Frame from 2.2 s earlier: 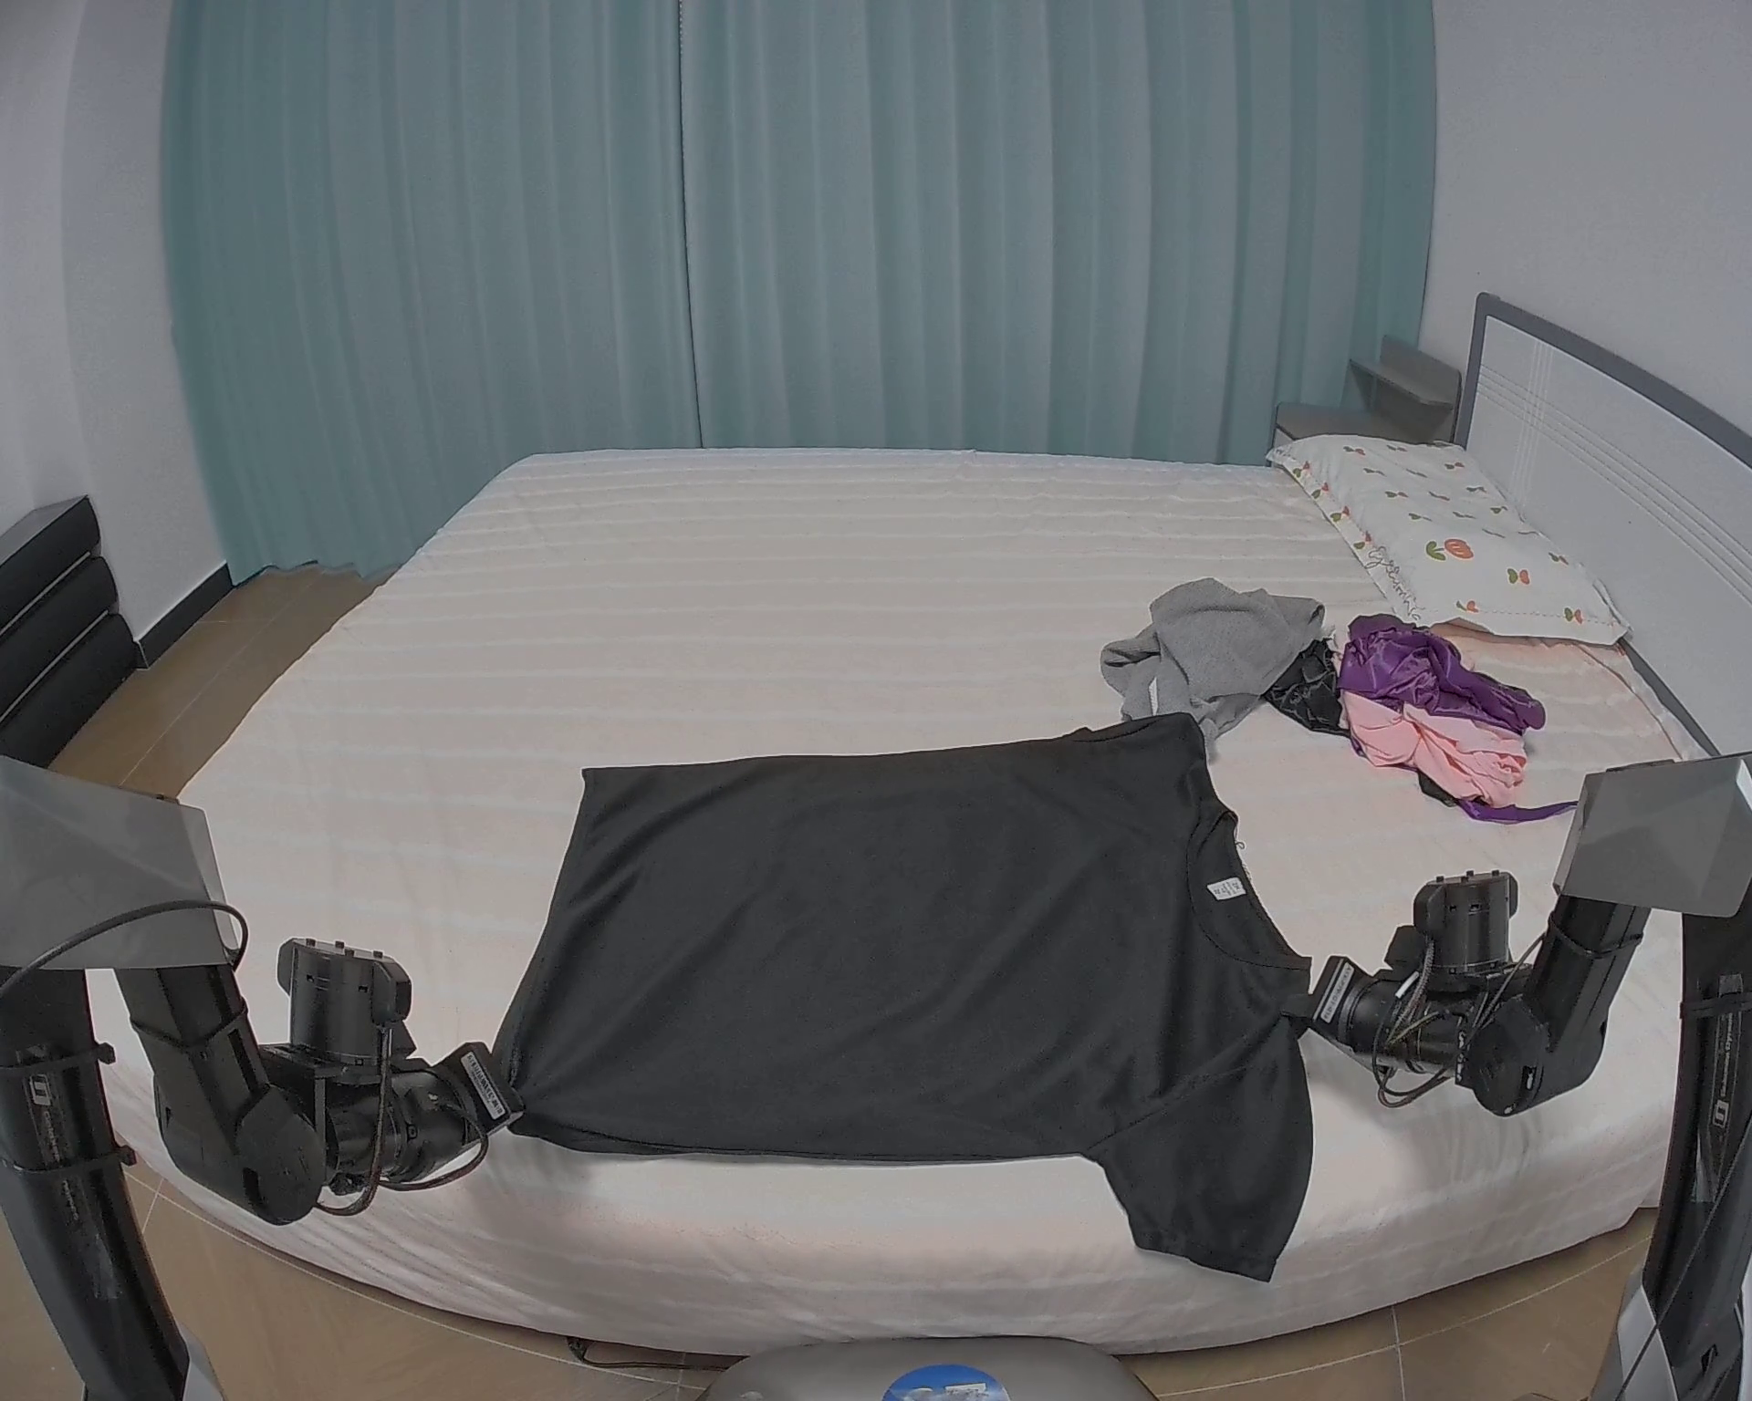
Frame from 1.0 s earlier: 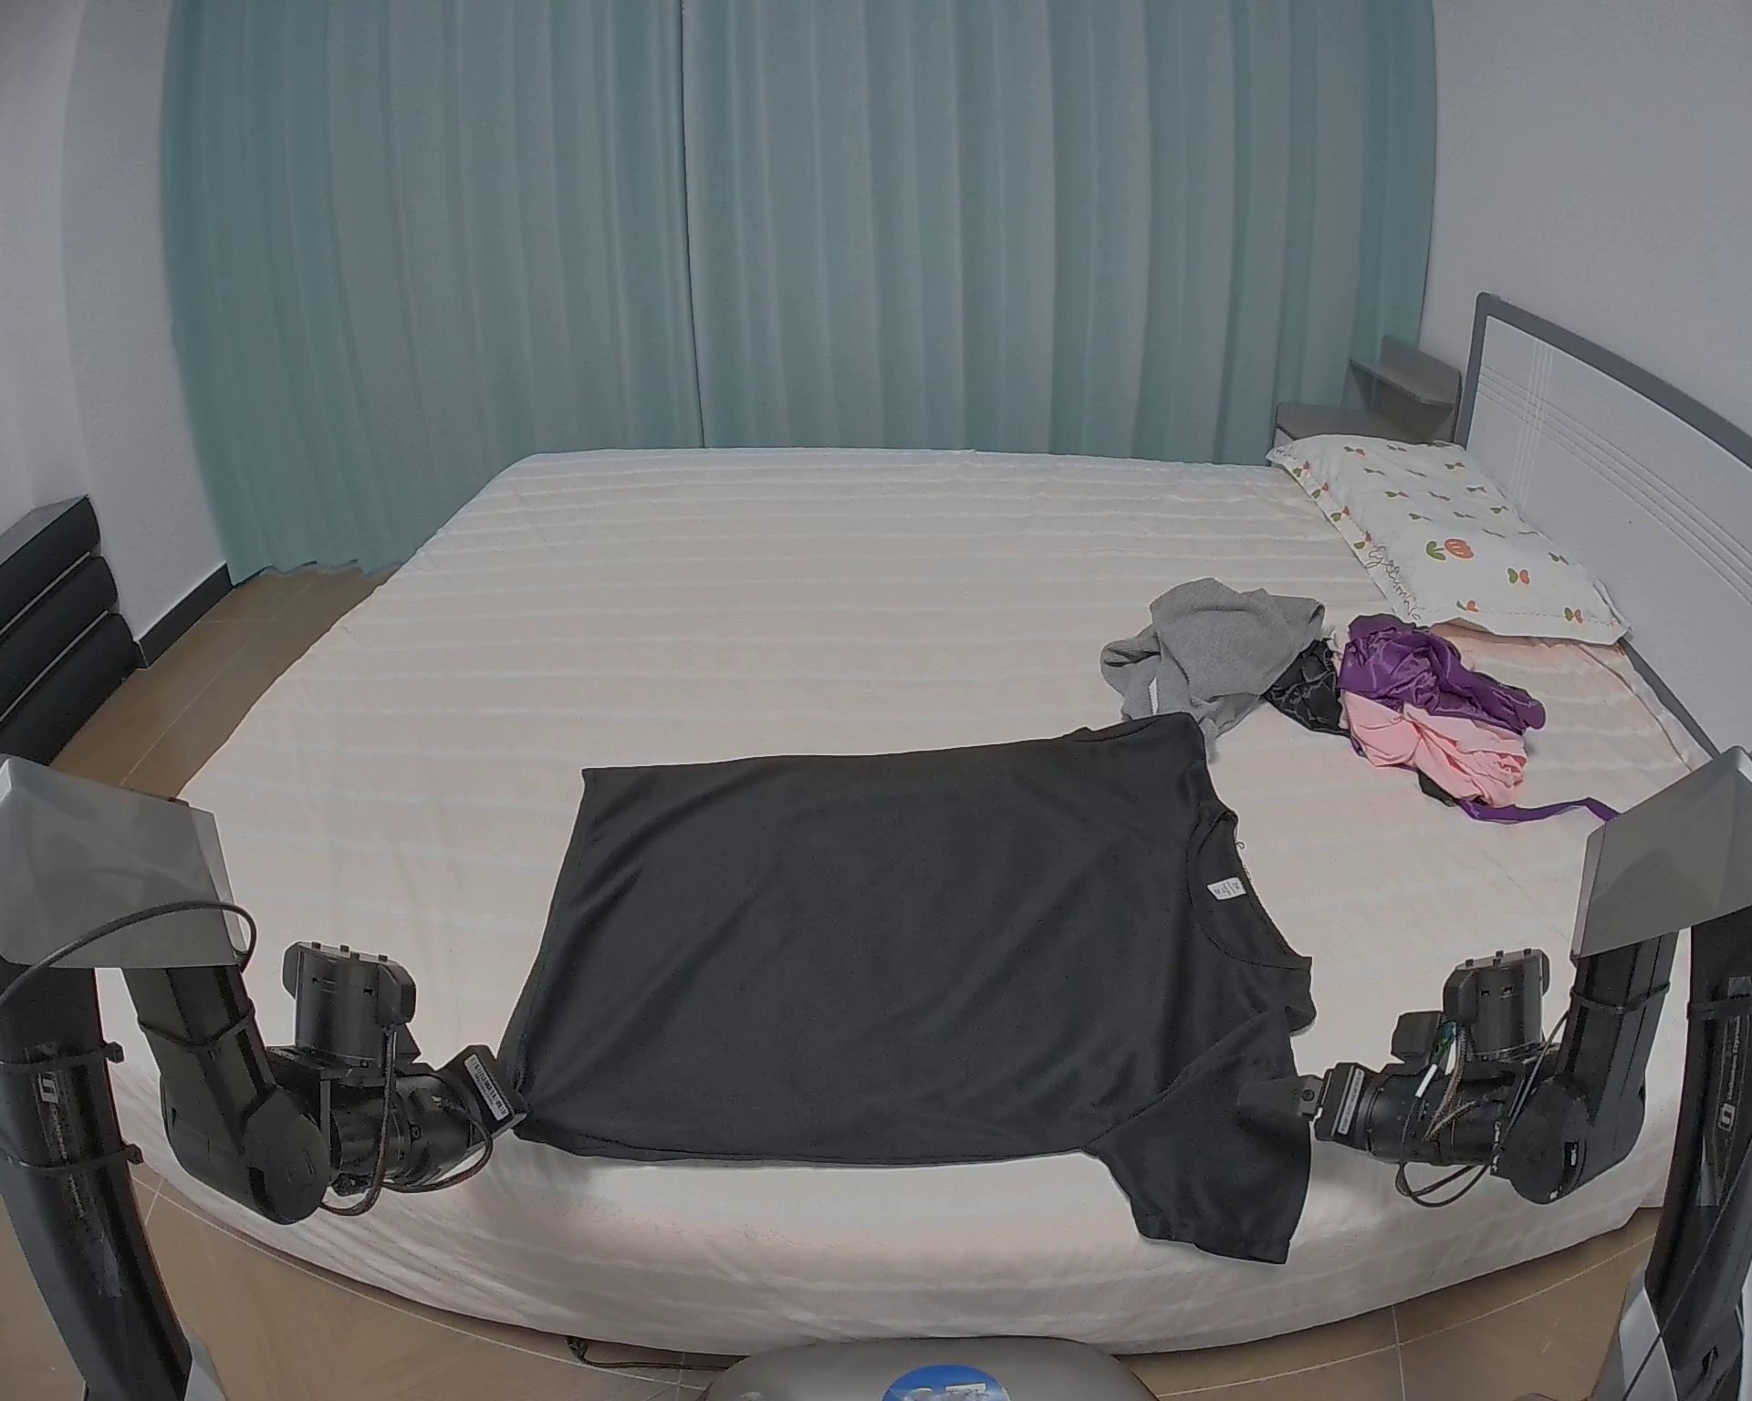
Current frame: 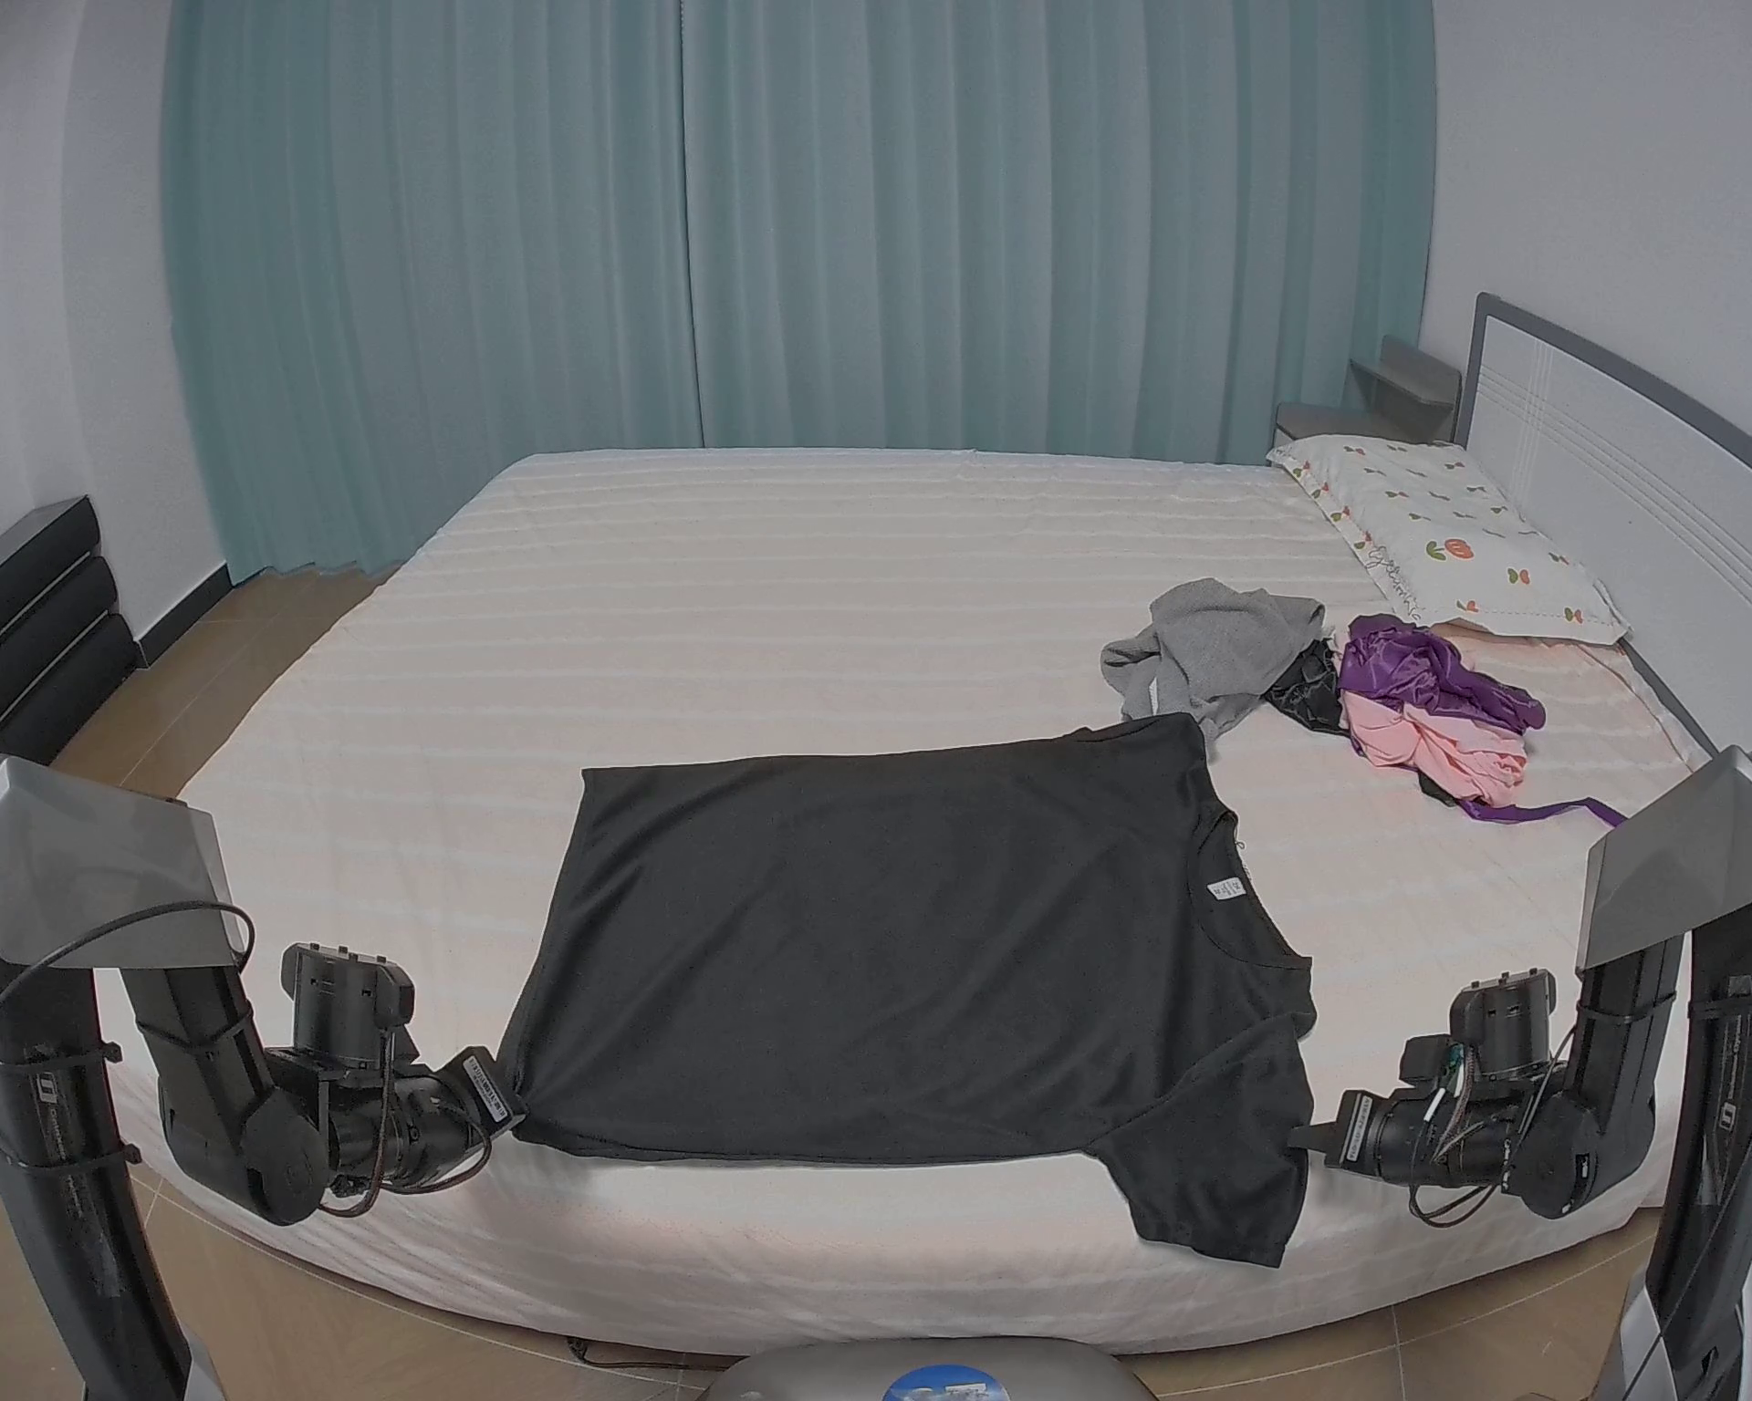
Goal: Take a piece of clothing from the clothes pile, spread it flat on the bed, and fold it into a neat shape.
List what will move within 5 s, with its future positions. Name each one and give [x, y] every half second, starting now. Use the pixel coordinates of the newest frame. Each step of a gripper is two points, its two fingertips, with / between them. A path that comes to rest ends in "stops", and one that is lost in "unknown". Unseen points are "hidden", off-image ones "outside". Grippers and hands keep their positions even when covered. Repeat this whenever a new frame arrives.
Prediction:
black T-shirt: [931, 966] [936, 966] [942, 985] [945, 1018] [946, 1045] [947, 1073] [947, 1078] [949, 1028] [948, 1013] stops
robot's left gripper: [515, 1111]/[520, 1107] [506, 1112]/[511, 1109] [497, 1138]/[501, 1135] [481, 1172]/[487, 1169] [470, 1213]/[476, 1212] [464, 1259]/[470, 1259] [458, 1277]/[464, 1277] [447, 1138]/[453, 1136] [449, 1094]/[454, 1092] [467, 1073]/[472, 1070] [499, 1052]/[503, 1049]
robot's right gripper: [1294, 1138]/[1298, 1139] [1333, 1150]/[1337, 1151] [1350, 1175]/[1354, 1176] [1362, 1235]/[1366, 1236] [1389, 1262]/[1393, 1262] [1402, 1277]/[1406, 1277] [1406, 1280]/[1409, 1280] [1408, 1158]/[1412, 1159] [1396, 1106]/[1400, 1106] [1374, 1056]/[1378, 1057] [1339, 1021]/[1343, 1022]

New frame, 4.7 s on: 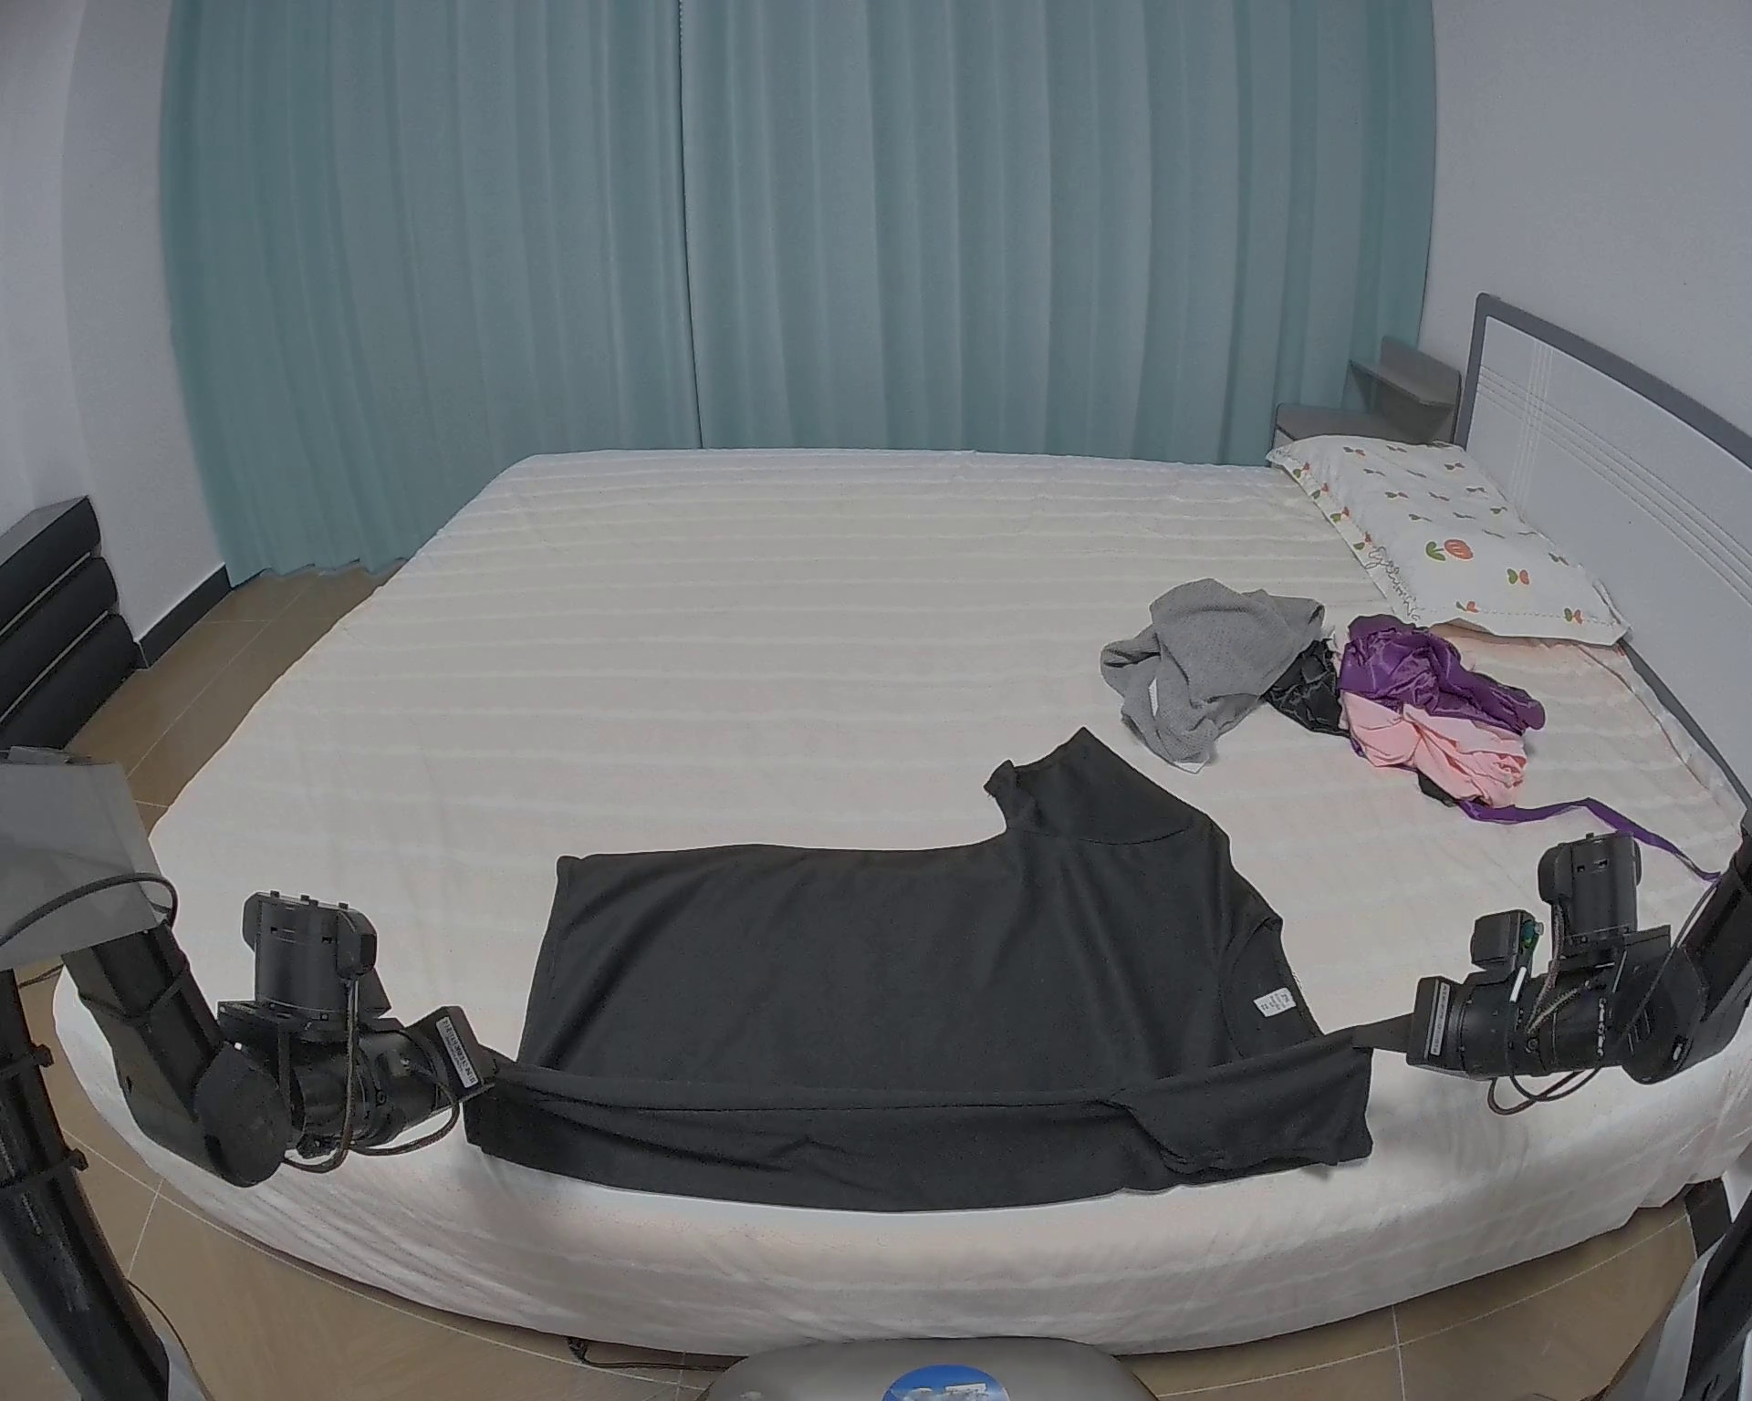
robot's left gripper: [480, 1067]/[485, 1064] [507, 1051]/[512, 1047] [487, 1067]/[563, 1010] [469, 1045]/[535, 958] [489, 1079]/[557, 988] [515, 1137]/[608, 1066] [496, 1070]/[576, 990] [487, 1051]/[550, 960] [482, 1071]/[562, 1003] [514, 1063]/[524, 1056] [483, 1046]/[488, 1042]
robot's right gripper: [1360, 1039]/[1365, 1040] [1328, 1017]/[1332, 1019] [1278, 1012]/[1337, 1038] [1269, 985]/[1330, 1044] [1270, 1000]/[1330, 1060] [1268, 1006]/[1328, 1065] [1264, 1007]/[1324, 1066] [1261, 1013]/[1322, 1071] [1260, 1012]/[1321, 1069] [1248, 1005]/[1311, 1057] [1257, 1005]/[1322, 1050]

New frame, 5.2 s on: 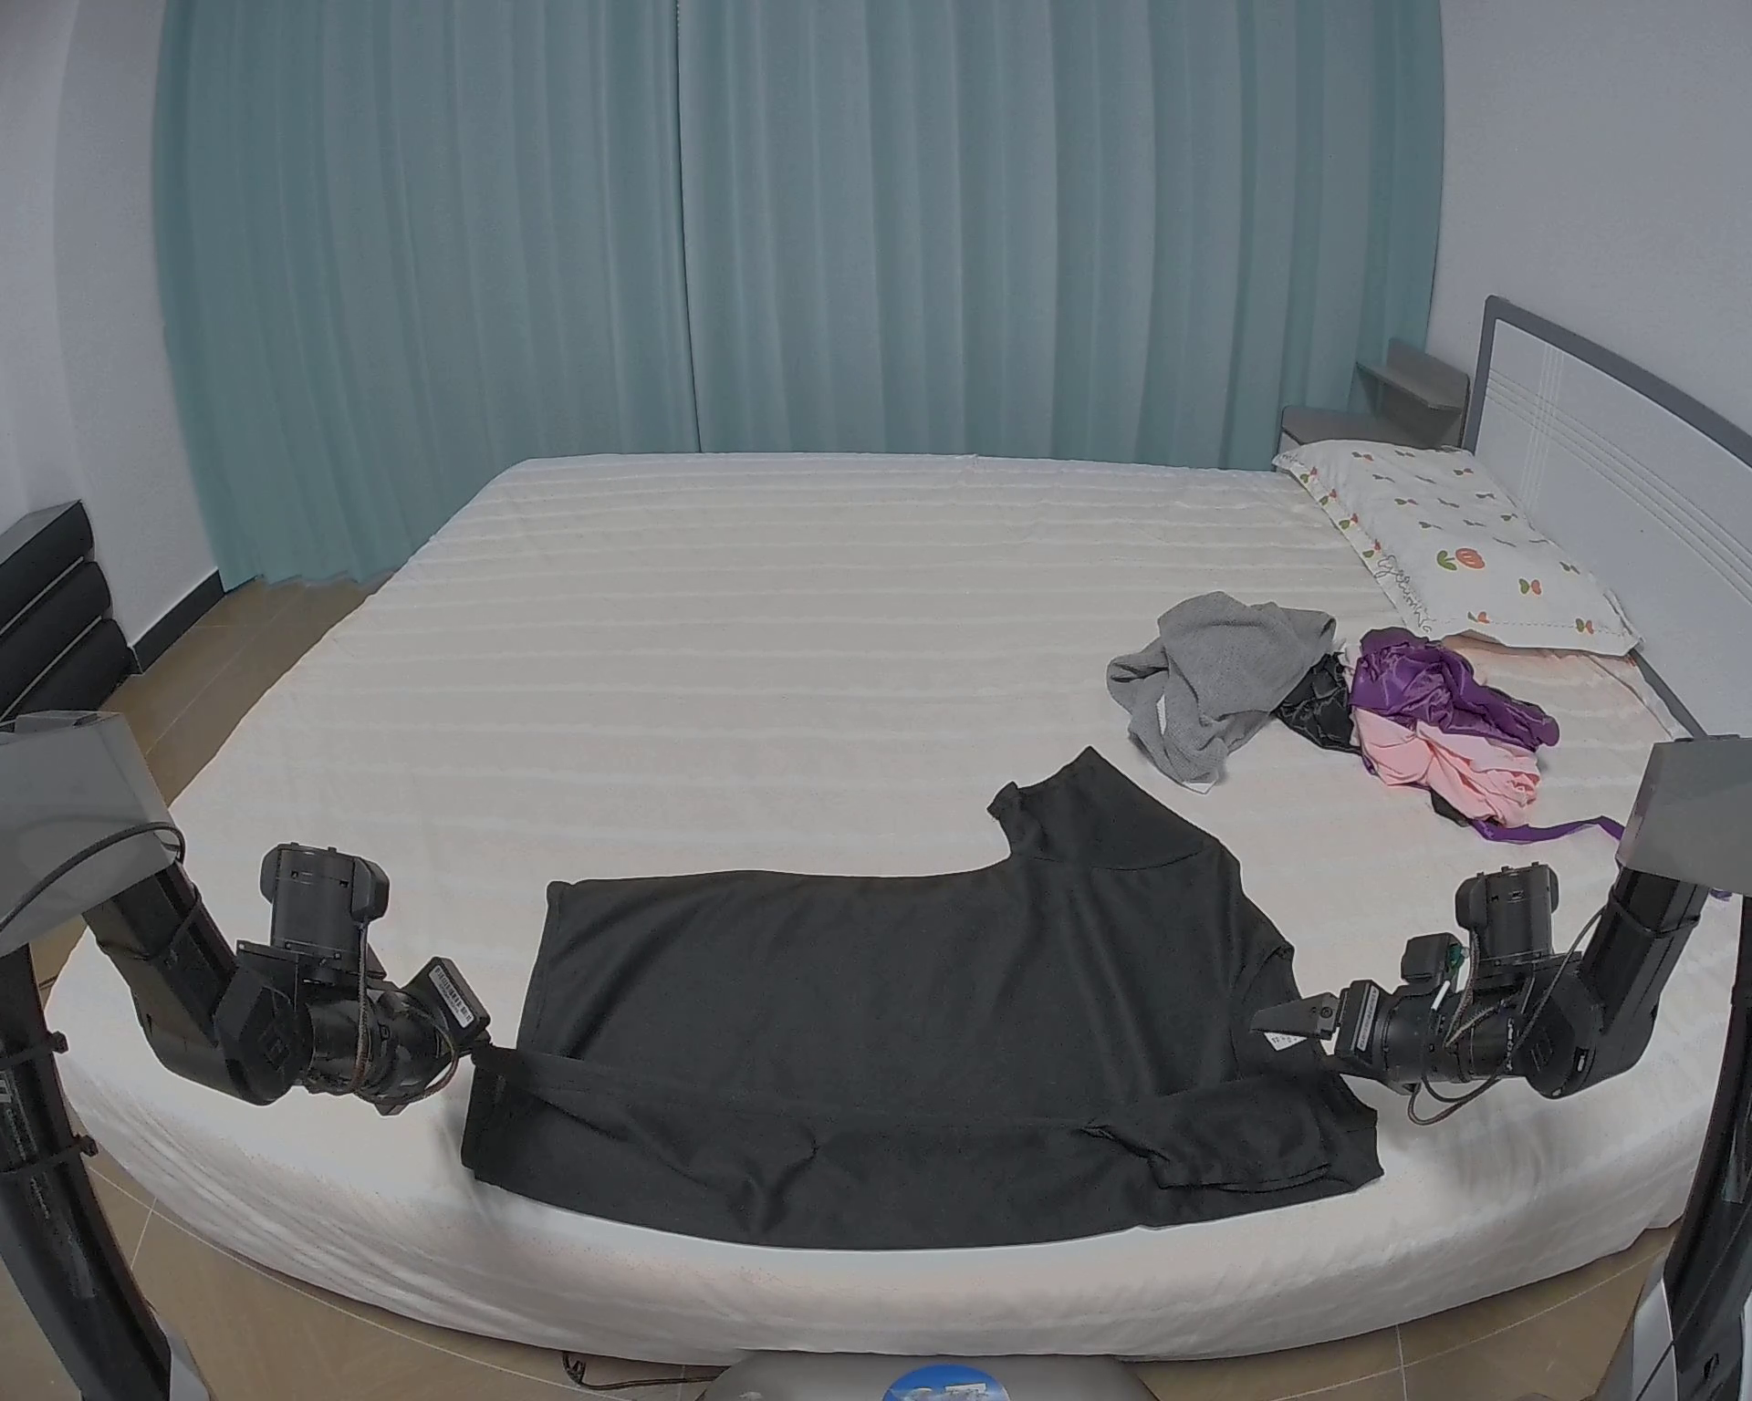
robot's left gripper: [480, 1042]/[484, 1038] [478, 1046]/[482, 1041] [479, 1045]/[483, 1041] [473, 1047]/[478, 1043] [460, 1053]/[464, 1048] [448, 1067]/[452, 1062] [427, 1082]/[432, 1077] [413, 1107]/[418, 1102] [424, 1075]/[429, 1070] [455, 1016]/[459, 1011] [463, 1020]/[468, 1015]
robot's right gripper: [1256, 1023]/[1323, 1062] [1243, 1056]/[1315, 1080] [1262, 1074]/[1280, 1078] [1294, 1054]/[1298, 1056] [1343, 1032]/[1347, 1034] [1399, 1027]/[1402, 1030] [1418, 1050]/[1421, 1052] [1427, 1078]/[1429, 1080] [1426, 1026]/[1429, 1028] [1381, 988]/[1384, 990] [1346, 969]/[1349, 971]

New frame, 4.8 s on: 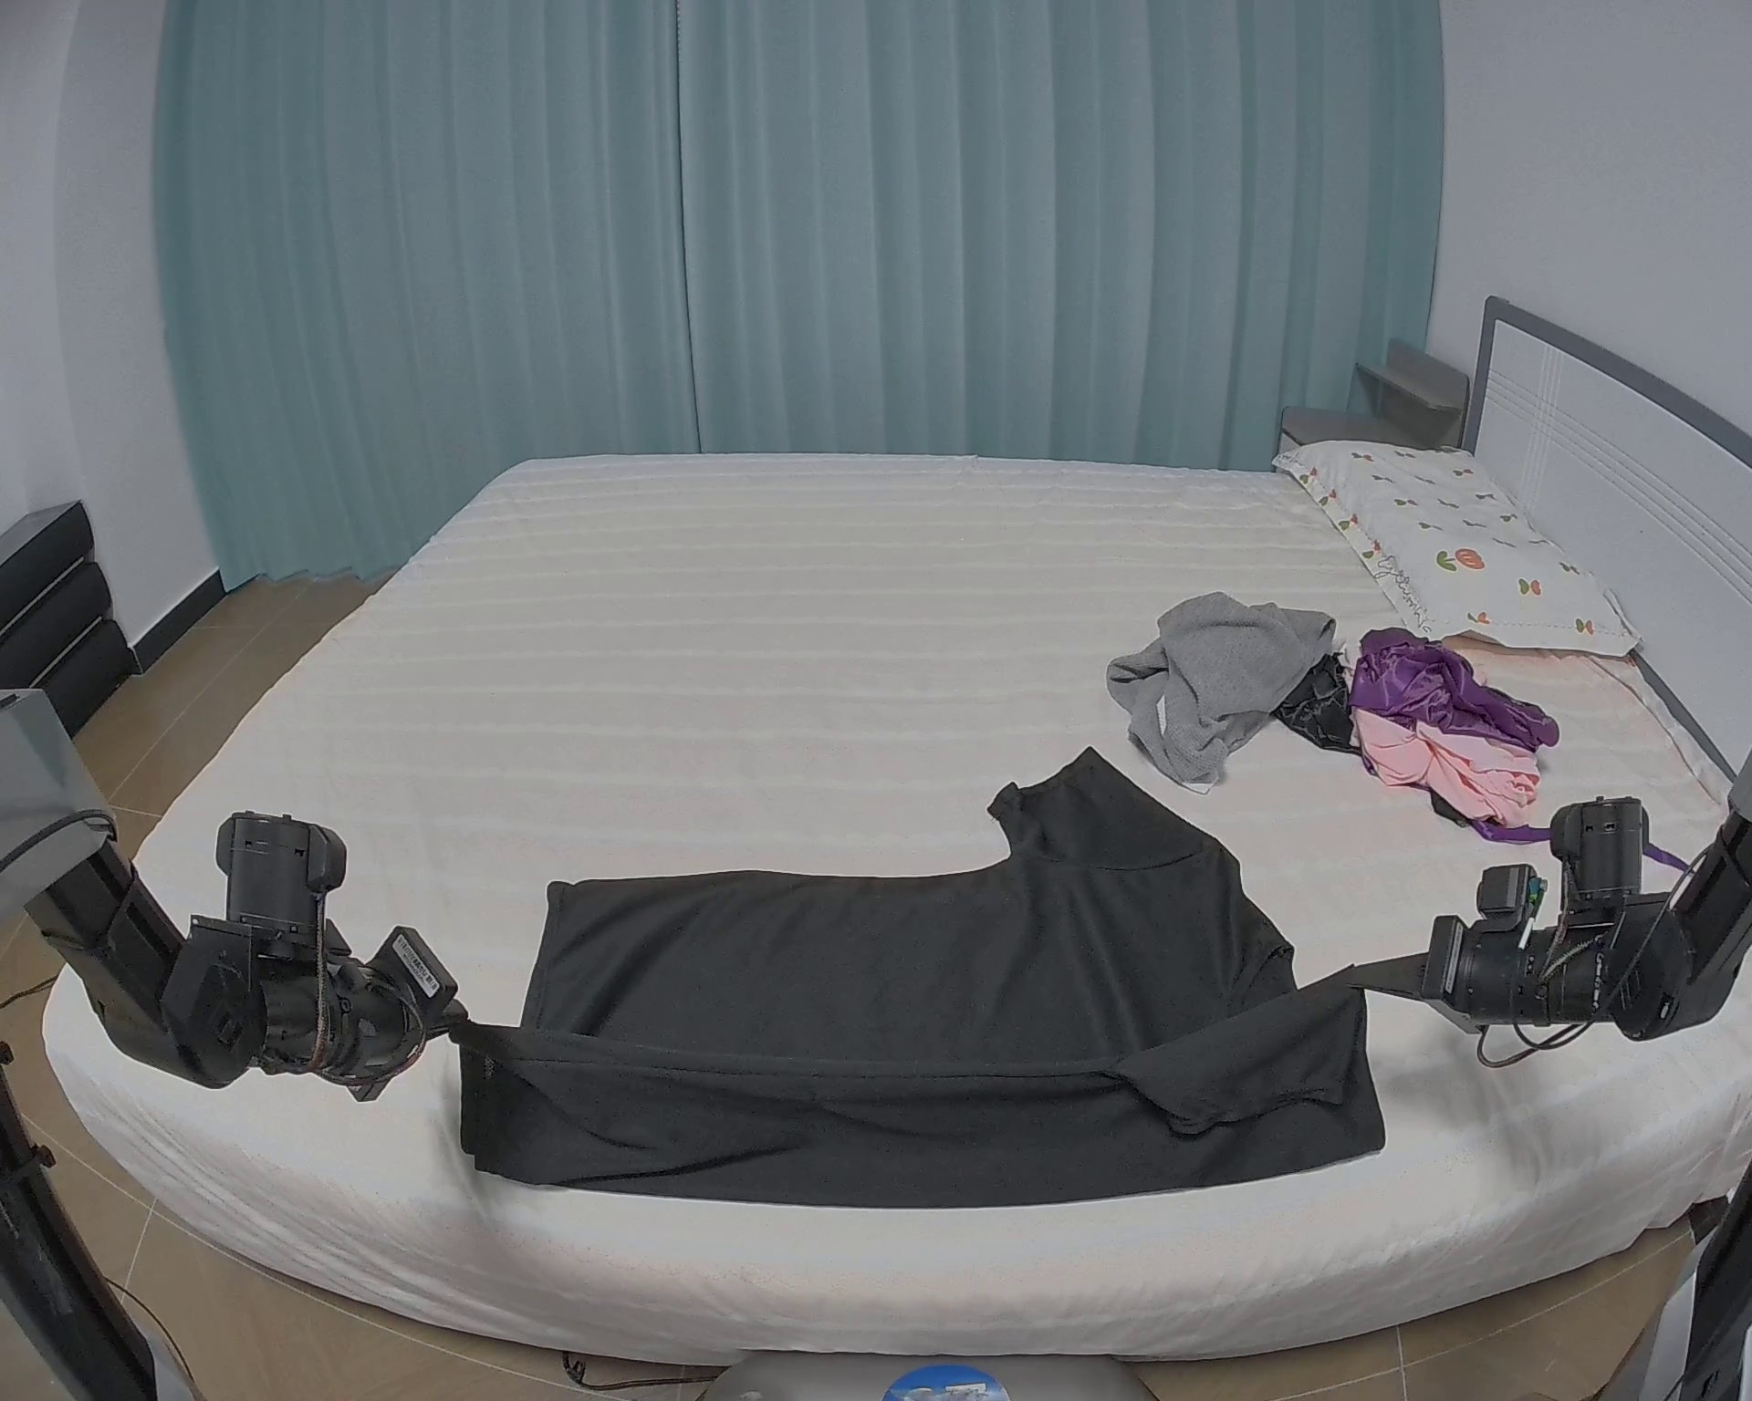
black T-shirt: [942, 1021] [942, 1021] [942, 1021] [942, 1021] [939, 1021] [929, 1027] [923, 1058] stops
robot's left gripper: [457, 1020]/[462, 1015] [479, 1023]/[482, 1018] [493, 1026]/[497, 1021] [457, 1066]/[530, 983] [456, 1058]/[520, 963] [457, 1047]/[518, 947] [452, 1021]/[511, 919] [470, 957]/[545, 881] [504, 923]/[579, 867] [525, 923]/[556, 900] [519, 897]/[522, 893]
robot's right gripper: [1354, 979]/[1357, 981] [1335, 971]/[1338, 973] [1315, 982]/[1318, 984] [1279, 968]/[1338, 1006] [1283, 946]/[1336, 1005] [1285, 957]/[1337, 1014] [1284, 961]/[1336, 1019] [1277, 965]/[1330, 1022] [1269, 974]/[1323, 1029] [1261, 980]/[1315, 1035] [1240, 951]/[1300, 1002]

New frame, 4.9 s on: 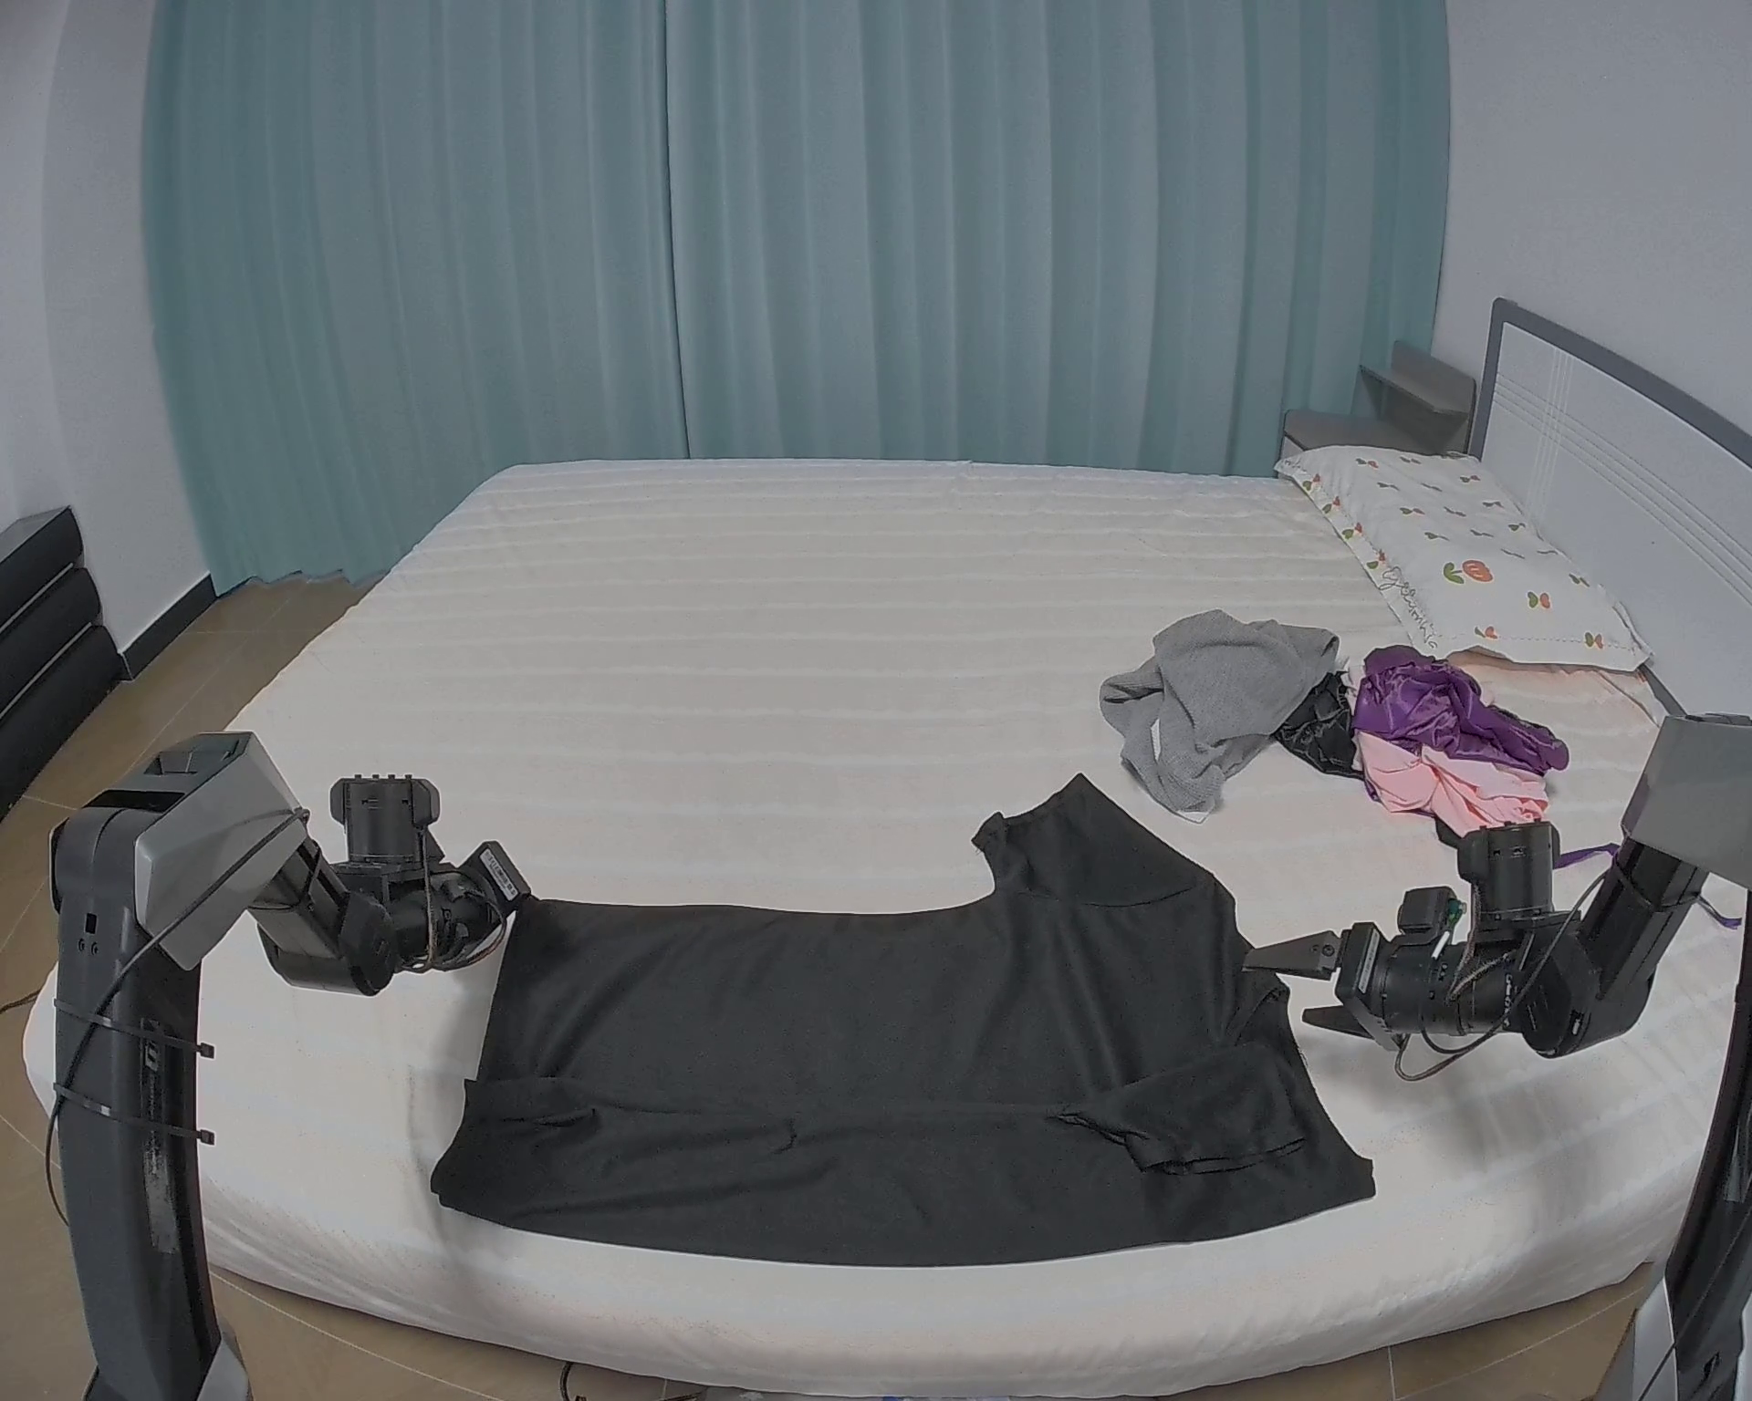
robot's left gripper: [522, 898]/[525, 895] [514, 891]/[517, 887] [510, 887]/[513, 884] [509, 884]/[512, 880] [509, 884]/[513, 880] [509, 885]/[512, 881] [486, 863]/[489, 859] [478, 859]/[481, 855] [477, 876]/[480, 871] [472, 882]/[475, 877] [457, 902]/[460, 898]
robot's right gripper: [1248, 965]/[1305, 1017] [1189, 866]/[1258, 914] [1139, 825]/[1213, 869] [1123, 835]/[1197, 876] [1133, 846]/[1202, 882] [1189, 854]/[1193, 856] [1214, 823]/[1218, 826] [1223, 814]/[1227, 817] [1225, 835]/[1229, 838] [1242, 846]/[1245, 849] [1264, 877]/[1268, 880]

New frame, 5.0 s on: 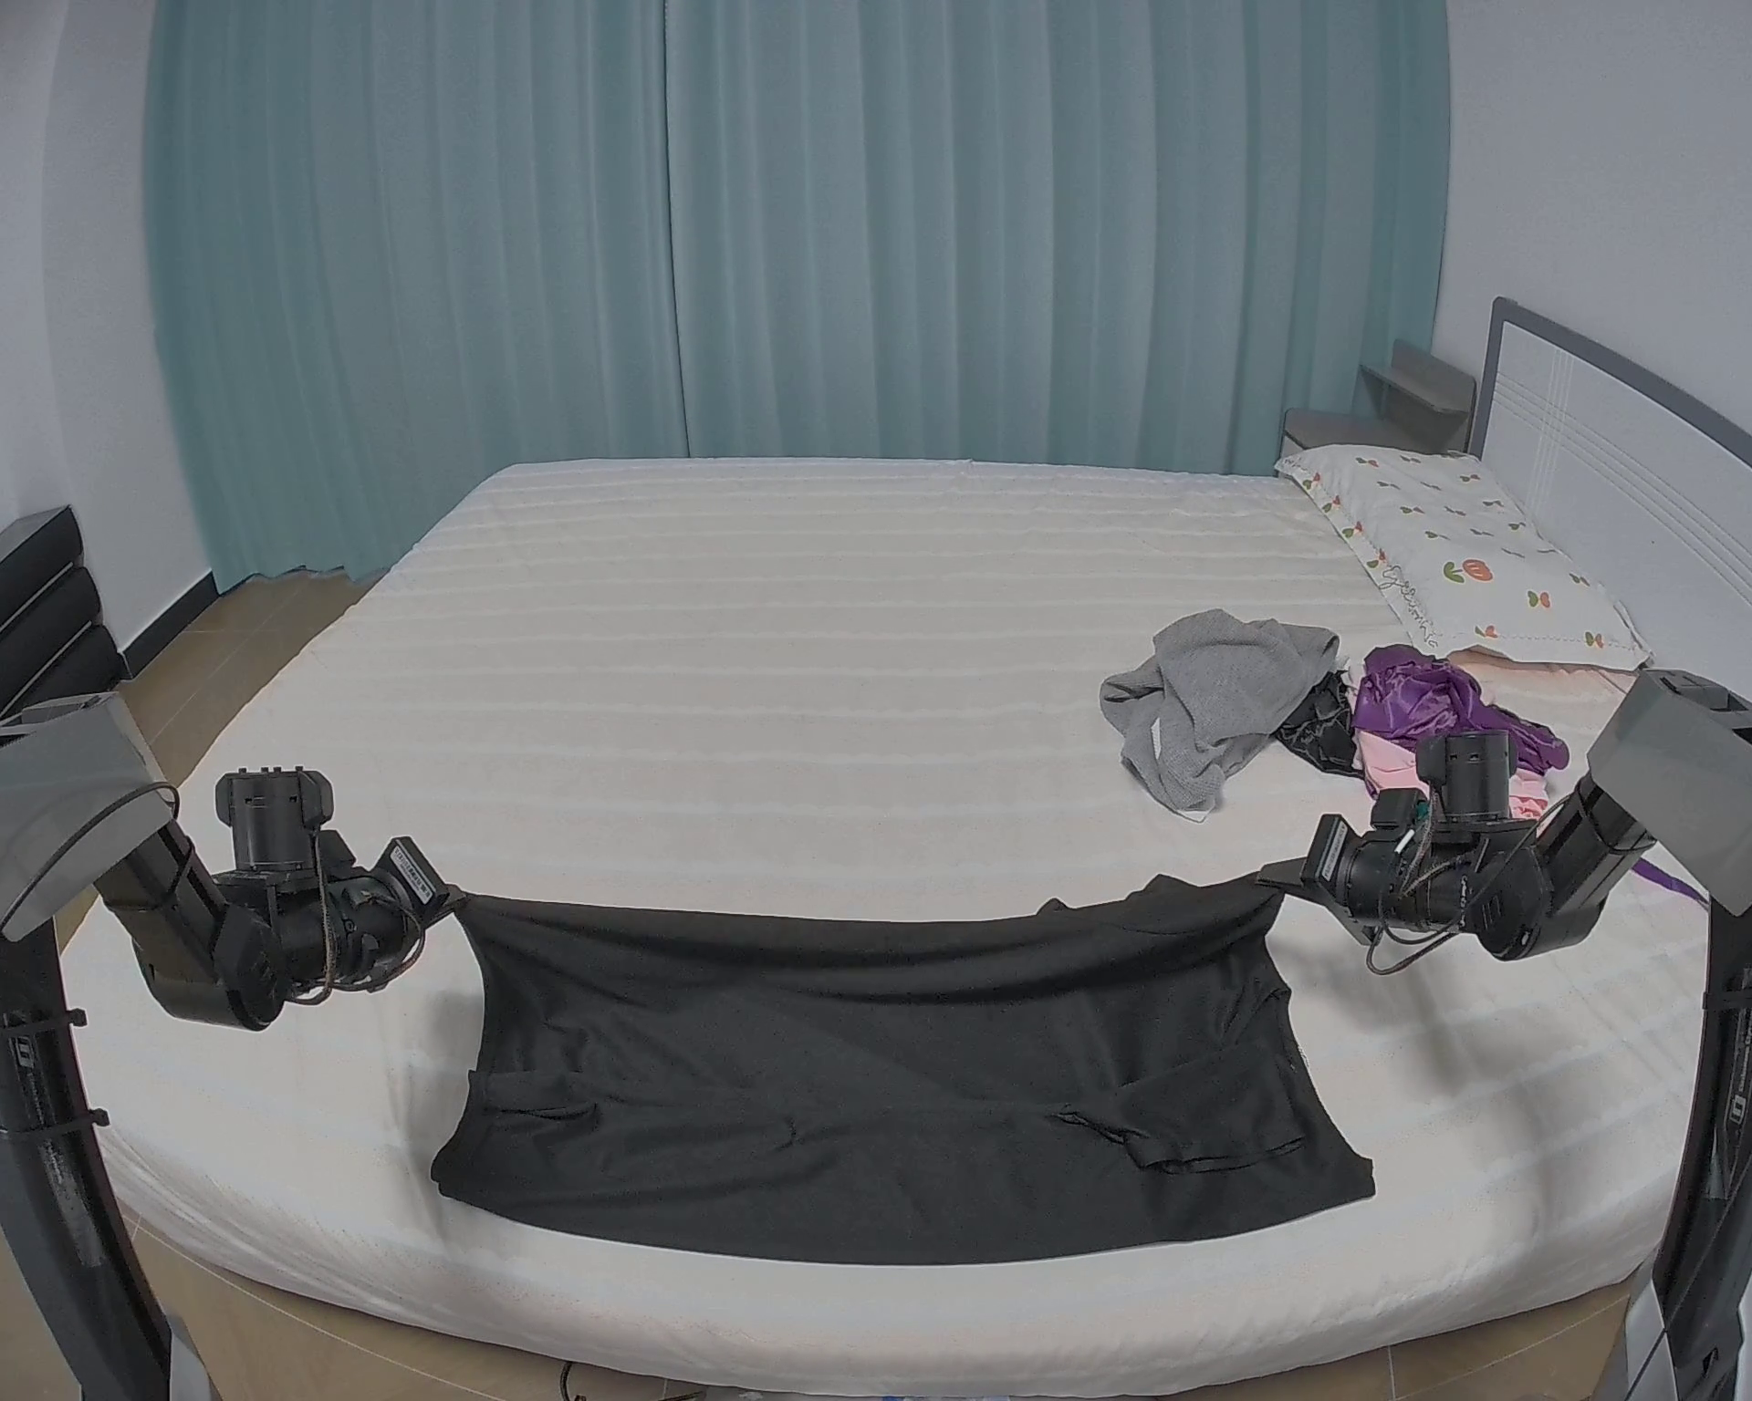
black T-shirt: [903, 1073] [912, 1106] stops
robot's left gripper: [457, 902]/[460, 898] [459, 990]/[463, 986] [456, 1027]/[460, 1024] [431, 1073]/[496, 1015] [429, 1010]/[501, 945] [481, 1007]/[513, 981] [489, 1001]/[493, 998] [487, 999]/[491, 995] [478, 989]/[481, 985] [473, 994]/[488, 976] [433, 1045]/[500, 969]
robot's right gripper: [1264, 877]/[1268, 880] [1279, 961]/[1282, 964] [1294, 1001]/[1297, 1003] [1255, 982]/[1319, 1020] [1247, 935]/[1313, 979] [1229, 938]/[1295, 984] [1221, 943]/[1285, 985] [1266, 953]/[1271, 956] [1289, 932]/[1293, 935] [1277, 929]/[1306, 951] [1277, 934]/[1336, 996]

